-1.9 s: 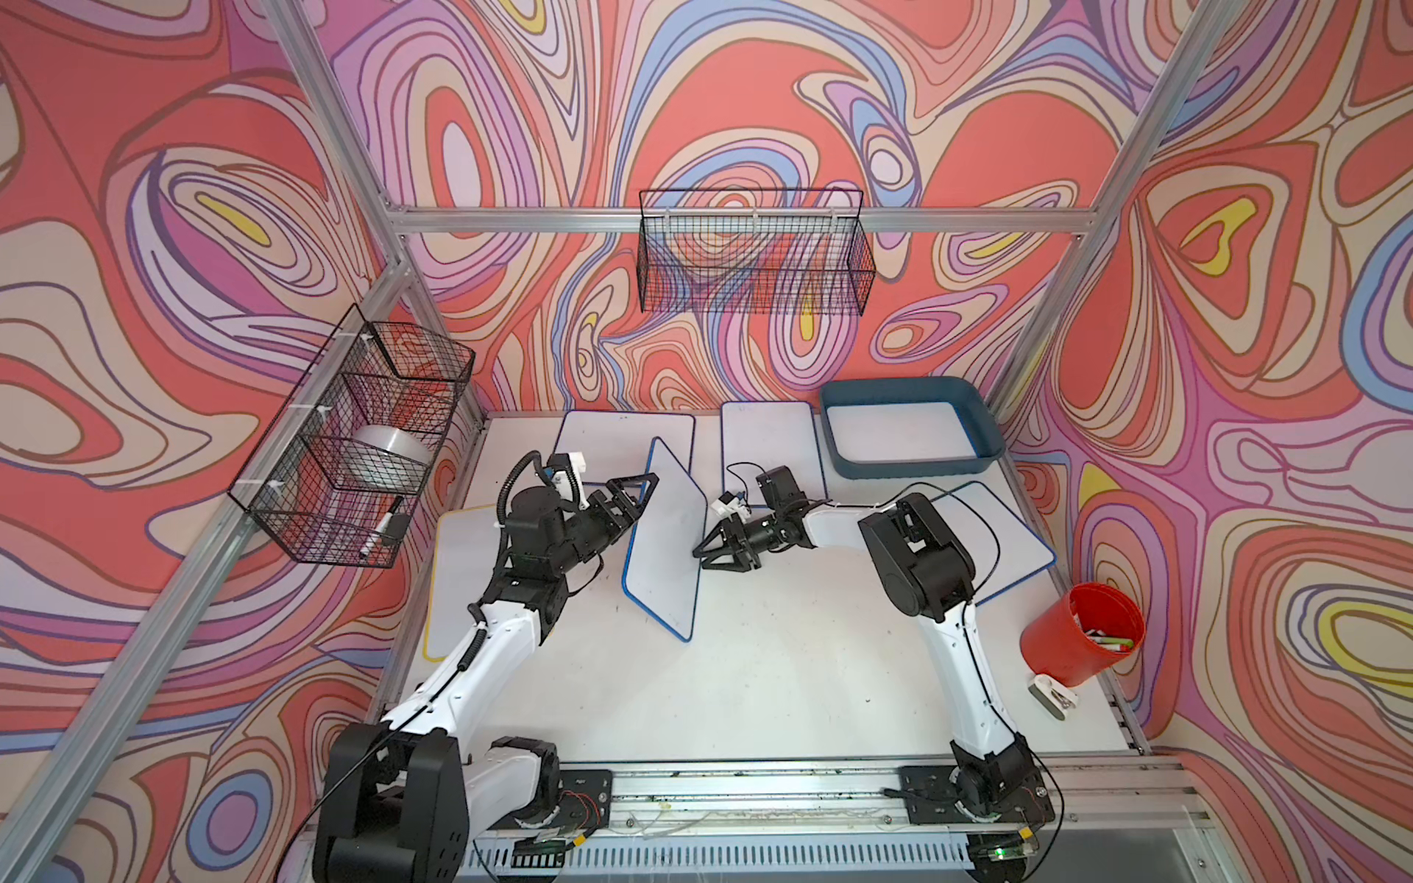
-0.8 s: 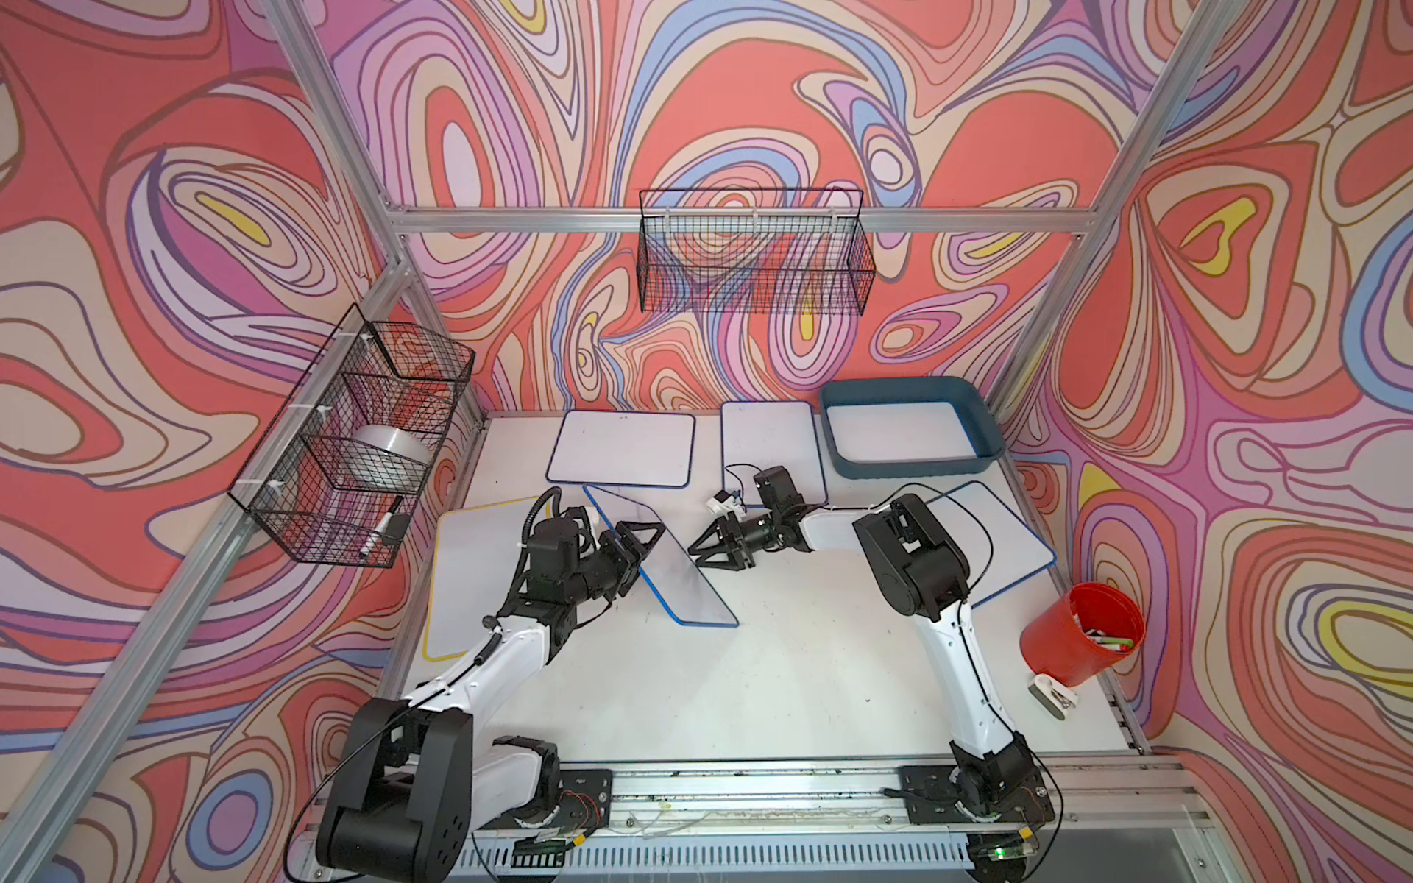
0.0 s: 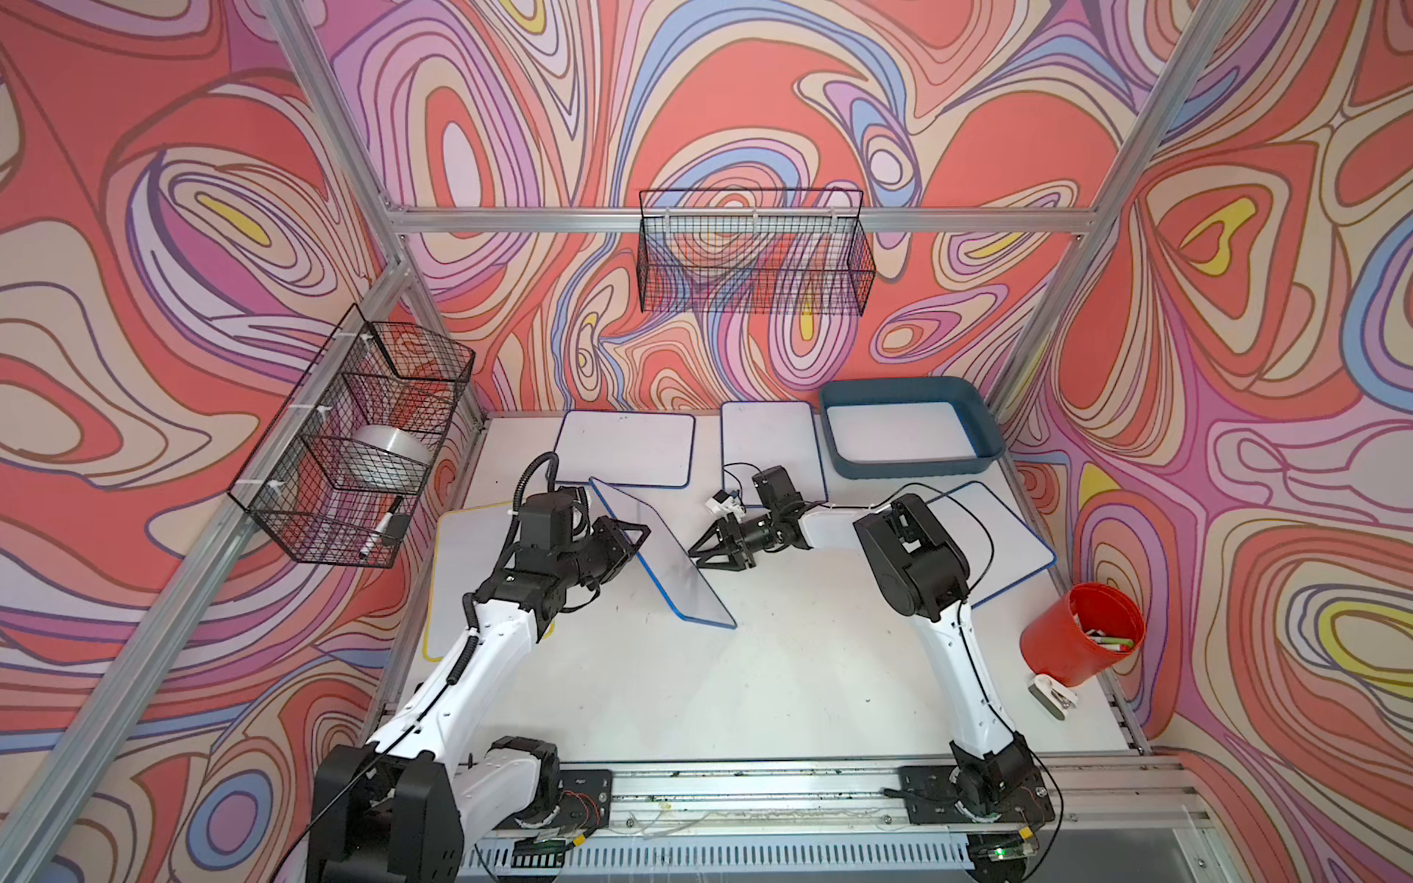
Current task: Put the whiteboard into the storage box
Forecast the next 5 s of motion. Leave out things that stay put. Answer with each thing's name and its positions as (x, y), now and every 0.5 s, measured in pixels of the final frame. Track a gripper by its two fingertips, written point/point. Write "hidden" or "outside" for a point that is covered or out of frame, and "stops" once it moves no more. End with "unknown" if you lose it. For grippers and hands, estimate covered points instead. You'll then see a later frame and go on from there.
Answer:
blue-framed whiteboard: (665, 556) (665, 558) (658, 552) (665, 530) (676, 519) (680, 512) (685, 504) (686, 500) (685, 499) (720, 485) (797, 425)
robot's left gripper: (637, 541)/(645, 532) (627, 539)/(627, 539) (614, 535)/(614, 535) (611, 518)/(611, 518) (620, 509)/(620, 509) (622, 503)/(622, 503) (624, 494)/(624, 494) (630, 491)/(630, 491) (630, 510)/(632, 499) (618, 515)/(622, 500) (616, 525)/(621, 510)
robot's right gripper: (691, 554)/(698, 565) (691, 551)/(699, 562) (695, 549)/(703, 560) (718, 530)/(725, 543) (732, 498)/(735, 511) (740, 474)/(739, 486) (731, 486)/(729, 496) (730, 491)/(730, 494) (729, 484)/(729, 486) (753, 470)/(754, 472) (841, 416)/(841, 418)

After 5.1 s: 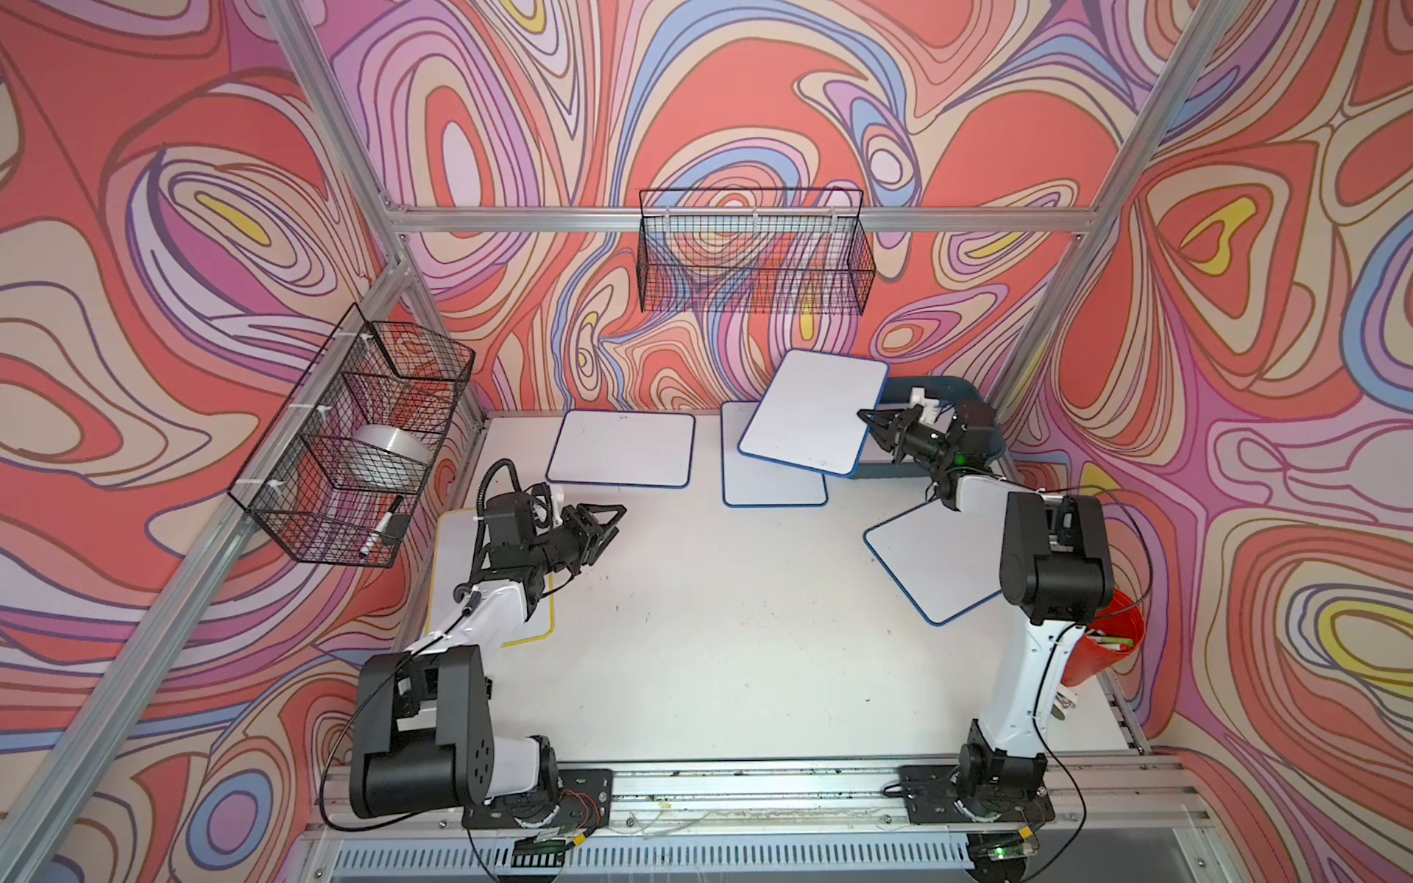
blue-framed whiteboard: (815, 411) (852, 411) (901, 423) (925, 429) (917, 431) (909, 432) stops
blue-framed whiteboard: (958, 550) (958, 550) (958, 550) (958, 550) (958, 550) (958, 550) (958, 550) (958, 550) (952, 552) (860, 578) (783, 603)
robot's left gripper: (616, 528)/(622, 513) (615, 534)/(621, 519) (613, 540)/(620, 525) (613, 541)/(620, 526) (612, 545)/(619, 530) (628, 553)/(637, 539) (642, 546)/(652, 533) (661, 540)/(672, 528) (663, 538)/(674, 527) (662, 543)/(674, 531) (632, 528)/(645, 514)
robot's right gripper: (859, 412)/(859, 414) (897, 416)/(897, 418) (938, 431)/(938, 433) (954, 439)/(954, 442) (941, 425)/(941, 439) (932, 418)/(936, 436) (893, 473)/(904, 487) (876, 546)/(892, 560) (864, 552)/(881, 564) (761, 576)/(778, 583) (680, 618)/(697, 620)

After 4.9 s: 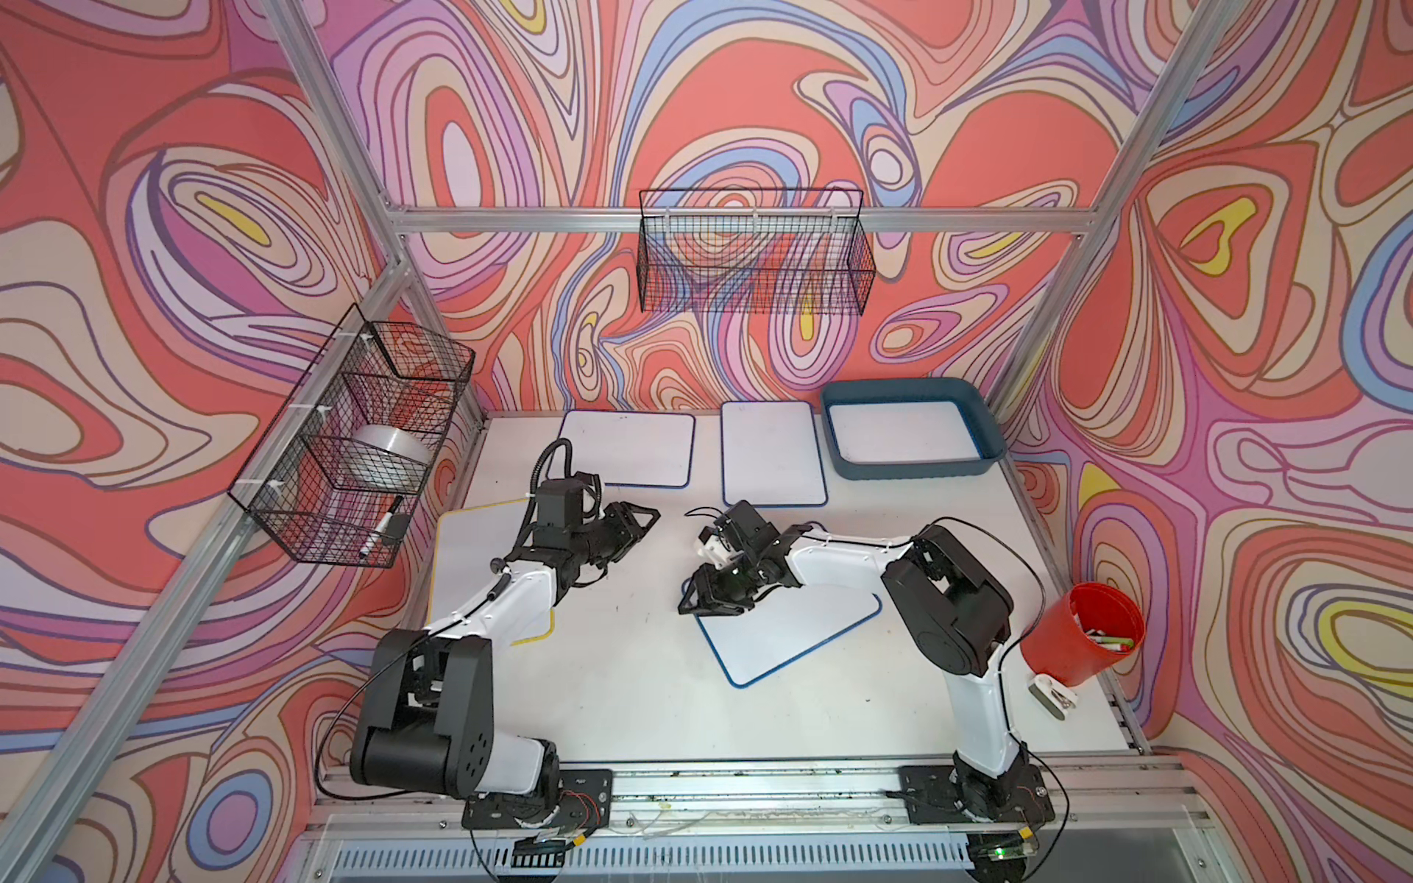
blue-framed whiteboard: (784, 603) (779, 604) (777, 605) (777, 605) (769, 622) (759, 630) (756, 627) (755, 627) (753, 627) (748, 615) (737, 599)
robot's left gripper: (642, 529)/(655, 516) (641, 536)/(654, 523) (675, 534)/(689, 525) (718, 543)/(734, 538) (714, 576)/(731, 571) (686, 610)/(705, 604) (680, 591)/(698, 582) (674, 598)/(693, 590) (685, 629)/(705, 623) (685, 622)/(704, 611) (677, 591)/(692, 577)
robot's right gripper: (682, 610)/(699, 613) (699, 622)/(717, 625) (793, 622)/(813, 632) (837, 625)/(858, 639) (828, 602)/(847, 615) (780, 562)/(797, 572) (780, 565)/(798, 571) (795, 594)/(814, 600) (791, 601)/(809, 608) (784, 584)/(799, 593) (779, 574)/(793, 585)

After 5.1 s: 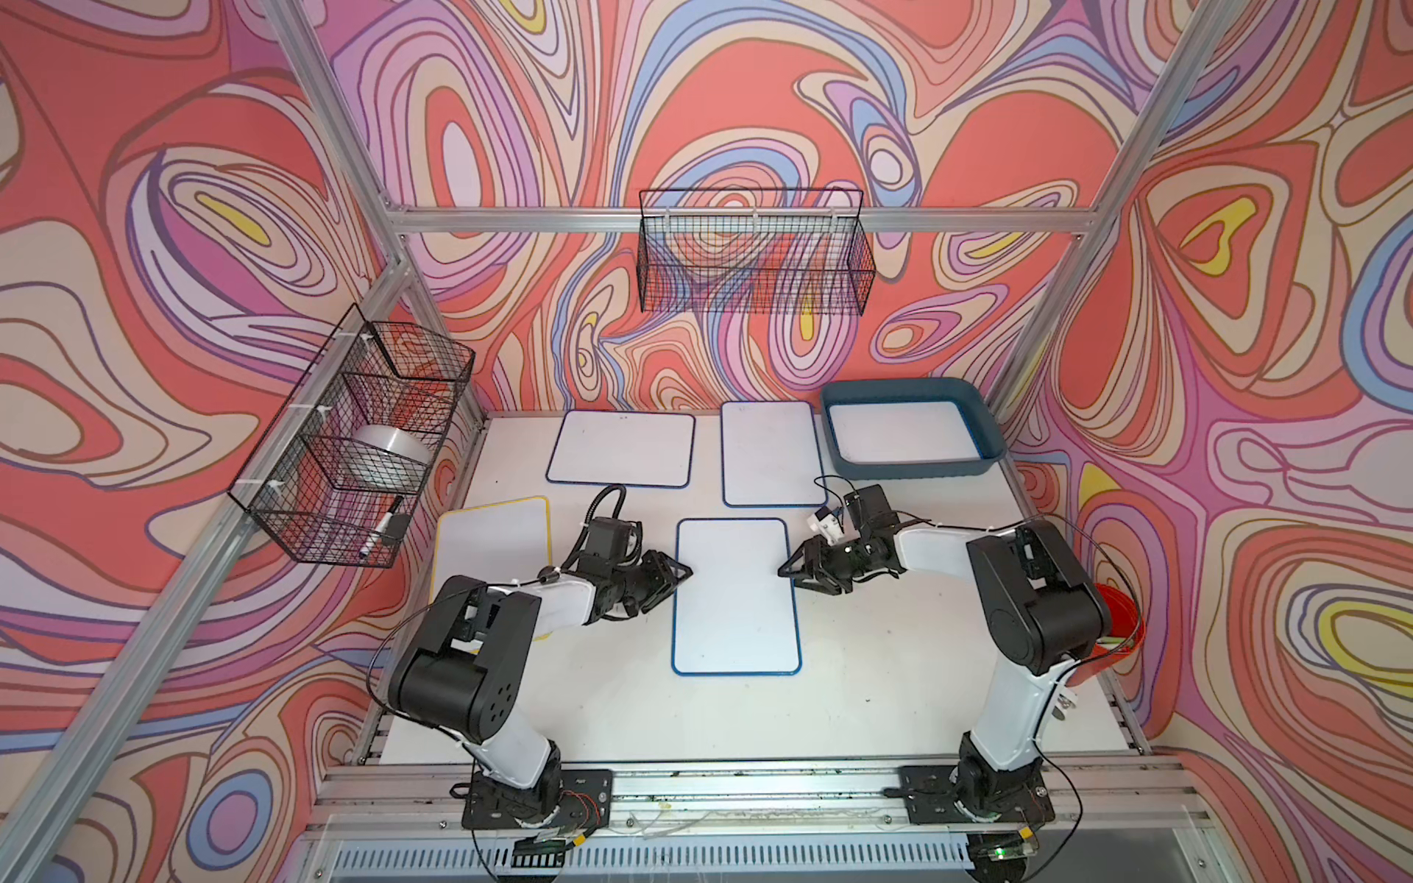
blue-framed whiteboard: (735, 596) (732, 594) (729, 580) (724, 558) (722, 550) (720, 550) (718, 552) (715, 552) (709, 568) (701, 576) (700, 575)
robot's left gripper: (675, 588)/(690, 574) (671, 591)/(687, 578) (670, 572)/(687, 560) (676, 529)/(689, 519) (684, 511)/(692, 502) (682, 514)/(688, 505) (679, 516)/(683, 507) (672, 519)/(674, 508) (689, 576)/(694, 562) (668, 564)/(679, 549) (657, 574)/(663, 565)
robot's right gripper: (778, 574)/(792, 584) (772, 567)/(785, 578) (770, 560)/(782, 572) (767, 560)/(778, 571) (764, 560)/(774, 573) (762, 559)/(771, 572) (761, 558)/(770, 572) (759, 557)/(768, 571) (751, 553)/(760, 566) stops

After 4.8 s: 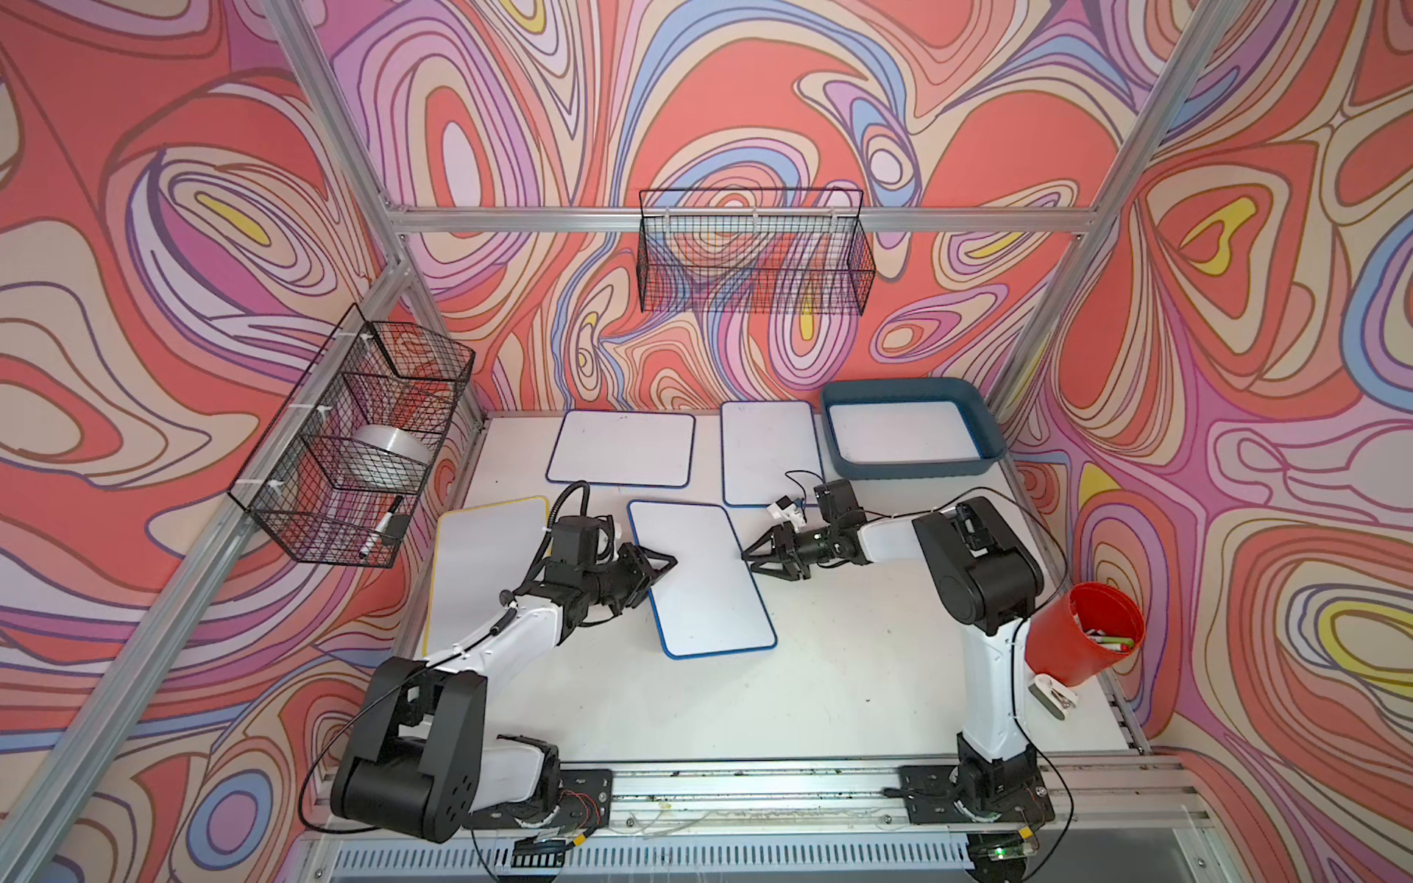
blue-framed whiteboard: (700, 576) (700, 572) (692, 568) (688, 560) (694, 540) (699, 520) (709, 506) (724, 496) (740, 485) (778, 441) (848, 441)
robot's left gripper: (663, 576)/(672, 563) (658, 570)/(659, 568) (638, 567)/(638, 567) (643, 553)/(643, 553) (646, 539)/(646, 539) (648, 516)/(648, 516) (653, 513)/(653, 513) (656, 522)/(656, 514) (652, 532)/(654, 521) (636, 536)/(644, 525) (633, 552)/(643, 541)
robot's right gripper: (743, 558)/(752, 570) (742, 557)/(750, 569) (740, 552)/(749, 565) (738, 531)/(748, 544) (733, 507)/(740, 520) (732, 493)/(734, 502) (738, 484)/(738, 487) (743, 484)/(743, 485) (773, 471)/(773, 472) (817, 430)/(817, 431) (893, 443)/(893, 445)

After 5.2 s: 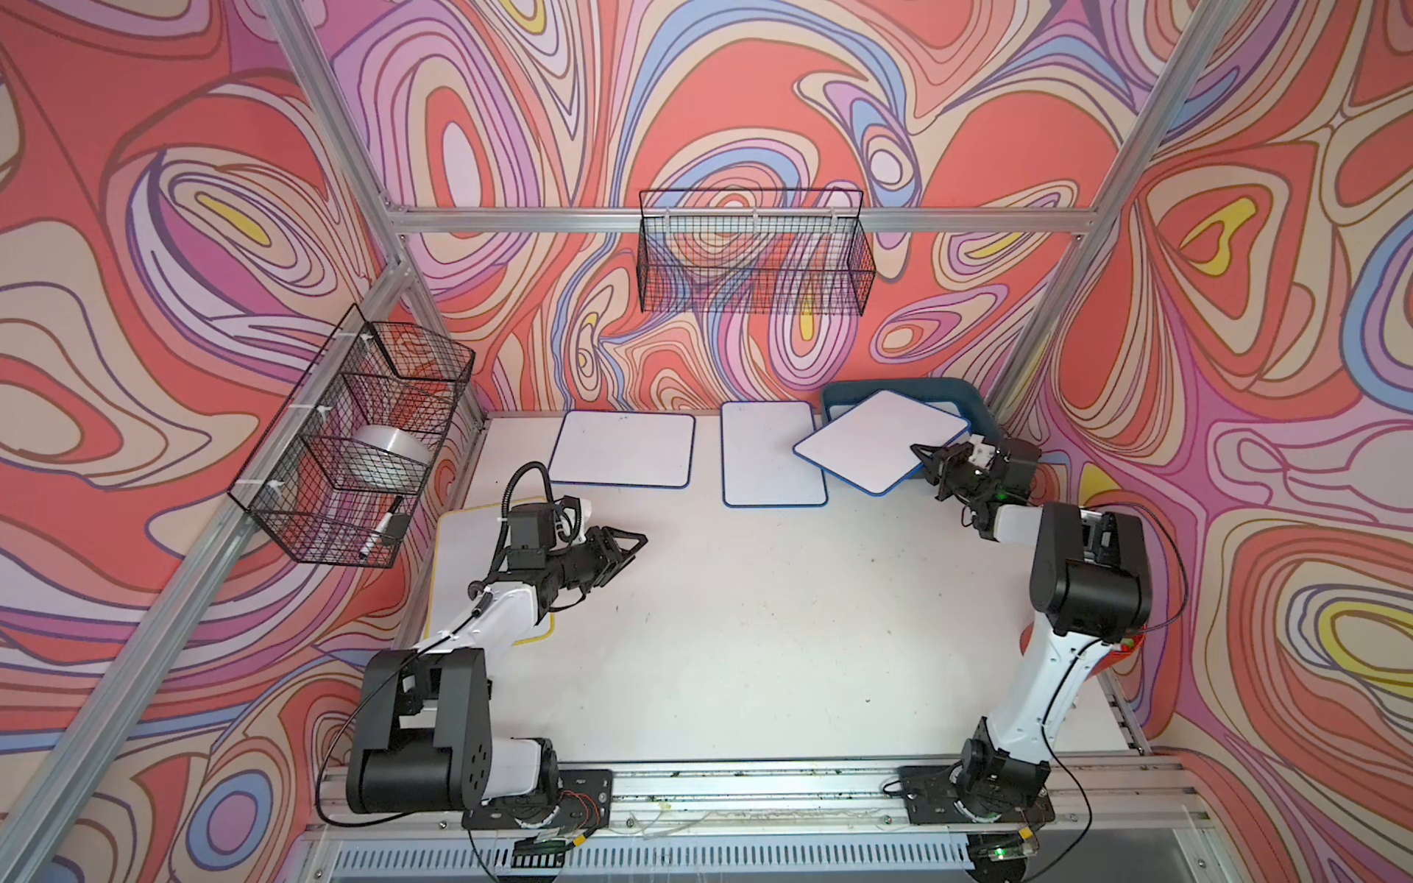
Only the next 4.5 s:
blue-framed whiteboard: (881, 441) (907, 448) (927, 453) (927, 455) (926, 452) (926, 450) (923, 448) (916, 443) (909, 440) (903, 434)
robot's right gripper: (915, 446)/(914, 447) (935, 458)/(935, 459) (955, 465)/(954, 467) (955, 465)/(954, 468) (953, 458)/(953, 464) (955, 453)/(955, 460) (953, 439)/(956, 450) (944, 432)/(948, 445) (921, 456)/(928, 476) (923, 433)/(932, 458)

